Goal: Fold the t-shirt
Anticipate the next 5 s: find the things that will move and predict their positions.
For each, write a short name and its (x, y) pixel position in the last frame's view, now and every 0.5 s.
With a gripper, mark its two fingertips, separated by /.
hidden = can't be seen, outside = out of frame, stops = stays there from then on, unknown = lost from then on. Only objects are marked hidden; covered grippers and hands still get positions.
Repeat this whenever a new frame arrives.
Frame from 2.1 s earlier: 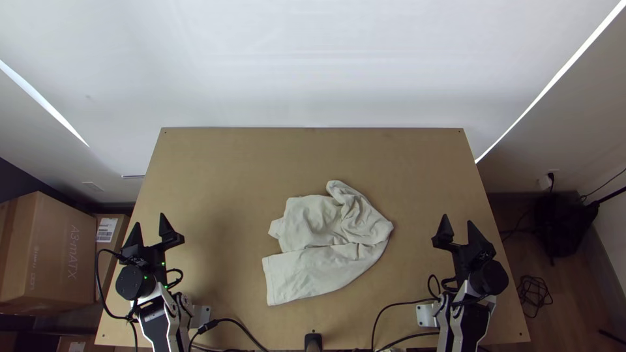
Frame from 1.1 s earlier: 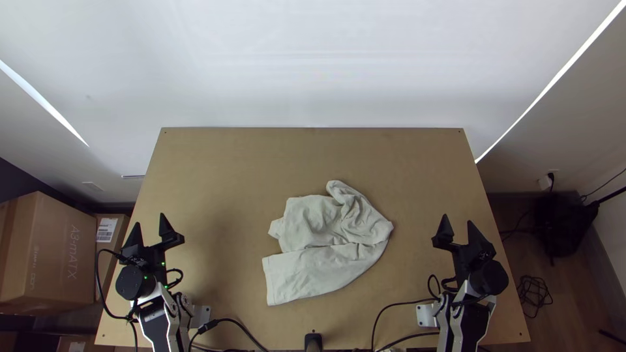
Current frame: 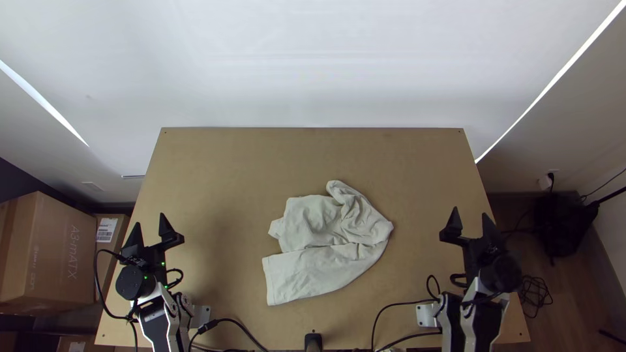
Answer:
beige t-shirt: (327, 242) (327, 242) (327, 242) (327, 242) (327, 242) (327, 242) (327, 239) (328, 237) (327, 234) (323, 221) (319, 209)
robot's left gripper: (143, 222)/(172, 213) (151, 221)/(175, 211) (156, 223)/(180, 213) (154, 225)/(179, 215) (143, 215)/(169, 204) (191, 215)/(217, 214) (231, 250)/(254, 260) (251, 267)/(273, 280) (259, 270)/(281, 284) (261, 271)/(282, 285) (257, 262)/(278, 276)
robot's right gripper: (453, 206)/(483, 213) (398, 184)/(427, 179) (355, 204)/(380, 198) (340, 204)/(365, 199) (338, 195)/(362, 193) (343, 187)/(367, 187) (351, 167)/(375, 169) (360, 161)/(384, 165) (360, 159)/(384, 163) (360, 157)/(384, 162) (369, 152)/(393, 158)

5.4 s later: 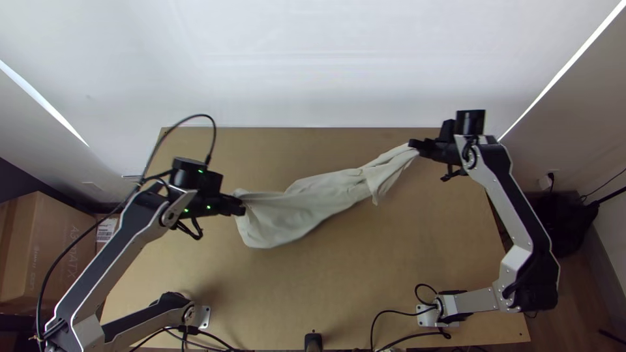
beige t-shirt: (316, 198) (318, 159) (326, 127) (326, 125) (331, 216) (330, 244) (327, 257) (323, 248) (315, 216) (316, 206) (316, 206)
robot's left gripper: (232, 203)/(256, 210) (195, 146)/(223, 149) (166, 97)/(199, 100) (133, 81)/(172, 85) (42, 164)/(89, 176) (172, 222)/(201, 226) (202, 215)/(226, 216) (216, 189)/(238, 185) (213, 164)/(235, 159) (214, 161)/(236, 155) (198, 147)/(223, 142)
robot's right gripper: (404, 142)/(429, 149) (432, 136)/(460, 142) (478, 54)/(514, 60) (516, 39)/(555, 47) (616, 169)/outside (443, 193)/(474, 189) (405, 190)/(430, 191) (388, 165)/(411, 171) (382, 146)/(403, 153) (380, 133)/(400, 140) (398, 146)/(421, 155)

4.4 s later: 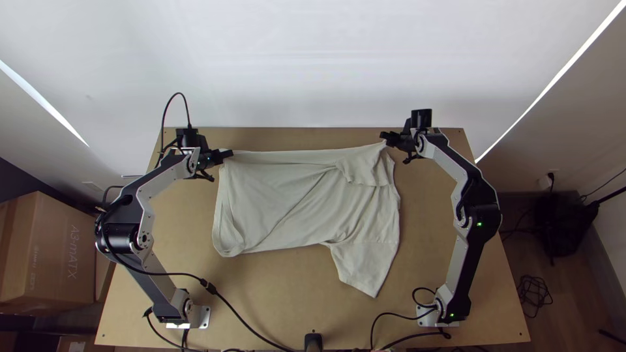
beige t-shirt: (316, 206) (316, 206) (316, 206) (316, 206) (316, 206) (316, 206) (316, 206) (316, 206) (317, 205) (315, 198) (311, 186)
robot's left gripper: (214, 161)/(235, 155) (202, 149)/(226, 143) (194, 154)/(221, 151) (195, 167)/(222, 166) (198, 174)/(225, 171) (195, 209)/(222, 217) (205, 236)/(224, 258) (216, 242)/(228, 268) (218, 236)/(230, 261) (198, 229)/(216, 248) (202, 199)/(227, 210)
robot's right gripper: (379, 135)/(400, 142) (392, 141)/(414, 151) (406, 182)/(431, 190) (390, 242)/(417, 245) (385, 246)/(411, 247) (380, 240)/(406, 242) (380, 241)/(406, 242) (382, 239)/(408, 242) (385, 237)/(410, 240) (393, 236)/(418, 239) (391, 203)/(417, 205)

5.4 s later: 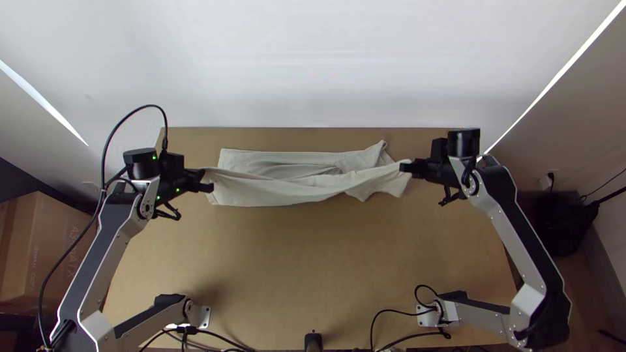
beige t-shirt: (308, 177) (300, 144) (296, 123) (310, 168) (308, 246) (308, 261) (312, 247) (314, 228) (314, 212) (314, 201) (315, 206)
robot's left gripper: (195, 170)/(222, 177) (166, 112)/(198, 113) (115, 82)/(157, 84) outside/(36, 115) (105, 201)/(147, 207) (177, 202)/(206, 204) (196, 188)/(222, 188) (204, 157)/(228, 156) (210, 144)/(232, 142) (209, 147)/(232, 143) (203, 157)/(227, 152)
robot's right gripper: (394, 163)/(421, 166) (409, 102)/(439, 104) (447, 63)/(485, 65) (584, 97)/outside (470, 171)/(507, 168) (406, 190)/(434, 188) (384, 175)/(409, 176) (385, 151)/(408, 154) (383, 133)/(405, 137) (385, 129)/(407, 133) (390, 141)/(413, 146)

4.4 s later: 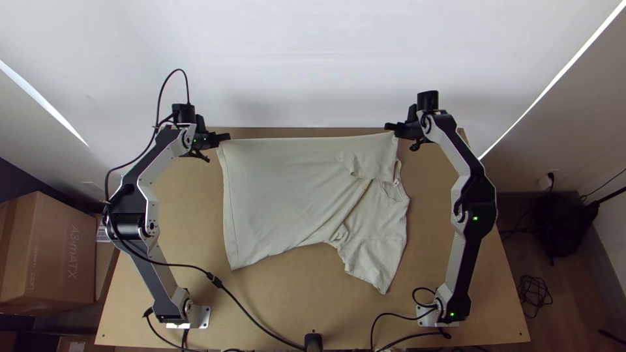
beige t-shirt: (314, 199) (315, 205) (315, 210) stops
robot's left gripper: (210, 145)/(232, 141) (204, 153)/(228, 149) (204, 173)/(227, 169) (206, 190)/(229, 186) (201, 199)/(225, 196) (189, 199)/(214, 195) (191, 200)/(216, 196) (201, 222)/(225, 226) (212, 258)/(234, 272) (220, 258)/(243, 271) (222, 259)/(245, 272)
robot's right gripper: (385, 129)/(407, 133) (388, 140)/(411, 145) (393, 155)/(416, 160) (394, 168)/(417, 173) (404, 175)/(428, 181) (403, 224)/(429, 233) (393, 240)/(418, 248) (389, 237)/(413, 244) stops

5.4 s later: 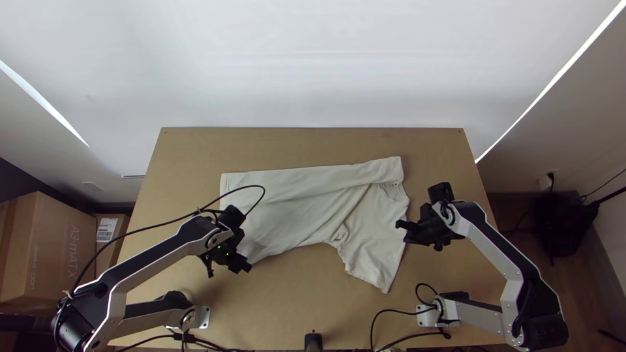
beige t-shirt: (316, 214) (321, 211) (326, 207) (324, 201) (321, 194) (318, 187) stops
robot's left gripper: (225, 263)/(247, 276) (220, 250)/(242, 261) (206, 237)/(230, 243) (209, 213)/(235, 217) (211, 190)/(236, 192) (207, 183)/(231, 180) (210, 180)/(234, 177) (202, 173)/(225, 167) (211, 191)/(226, 181) (215, 198)/(229, 188) (222, 202)/(236, 193)
robot's right gripper: (391, 235)/(415, 243) (404, 229)/(427, 240) (410, 228)/(433, 238) (398, 206)/(423, 209) (406, 182)/(406, 182) (393, 163)/(414, 167) (388, 150)/(408, 154) (398, 149)/(420, 155) (408, 151)/(431, 159) stops

